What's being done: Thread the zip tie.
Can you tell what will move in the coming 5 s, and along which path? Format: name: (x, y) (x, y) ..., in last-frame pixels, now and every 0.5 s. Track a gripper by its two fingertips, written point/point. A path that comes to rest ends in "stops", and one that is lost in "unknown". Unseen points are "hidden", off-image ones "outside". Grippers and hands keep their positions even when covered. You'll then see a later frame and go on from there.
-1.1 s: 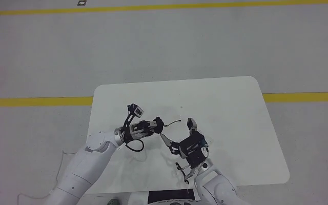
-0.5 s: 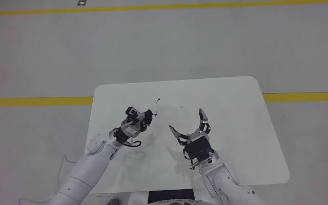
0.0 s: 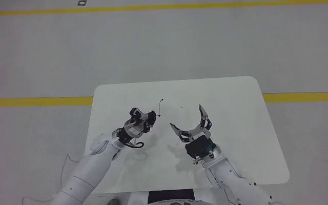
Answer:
black zip tie: (159, 109) (162, 105) (165, 104) (164, 102) (165, 102) (166, 102) (166, 101) (164, 102) (161, 104) (163, 107) (167, 109)
black zip tie: (151, 115) (153, 112) (156, 111) stops
left gripper: (154, 114)/(155, 115) (157, 111)/(158, 113) (159, 110)/(160, 112) stops
right gripper: (170, 123)/(200, 105) (165, 126)/(192, 104) (162, 127)/(189, 105) (164, 120)/(177, 109) (164, 119)/(175, 109) (164, 117)/(172, 110) (163, 115)/(170, 109) (165, 112)/(168, 109) (167, 111)/(168, 110) (169, 111)/(169, 110) (172, 111)/(173, 110)

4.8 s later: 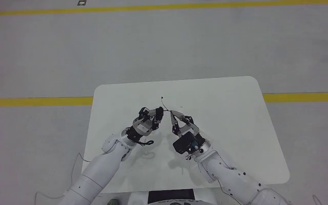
black zip tie: (166, 108) (168, 110) (172, 110) (174, 110) (176, 109) (177, 109) (175, 112) (171, 119) (171, 121) (171, 123) (174, 128)
black zip tie: (158, 111) (158, 111) (158, 111) (158, 111) (158, 111) (158, 111) (158, 111) (158, 111) (158, 112) (158, 114) (162, 117)
left gripper: (161, 109)/(162, 111) (161, 109)/(162, 111) (161, 109)/(162, 111) (161, 109)/(162, 111) (161, 109)/(162, 111) (161, 109)/(162, 111) (161, 109)/(162, 111) (162, 110)/(163, 111) (162, 111)/(163, 113) (162, 113)/(163, 114) (166, 116)/(166, 118)
right gripper: (170, 111)/(171, 110) (175, 110)/(176, 109) (180, 109)/(180, 109) (181, 109)/(182, 108) (184, 108)/(185, 107) (187, 108)/(187, 107) (189, 107)/(190, 107) (192, 107)/(197, 104) (194, 108)/(212, 100) (197, 110)/(227, 95) (200, 109)/(230, 94)

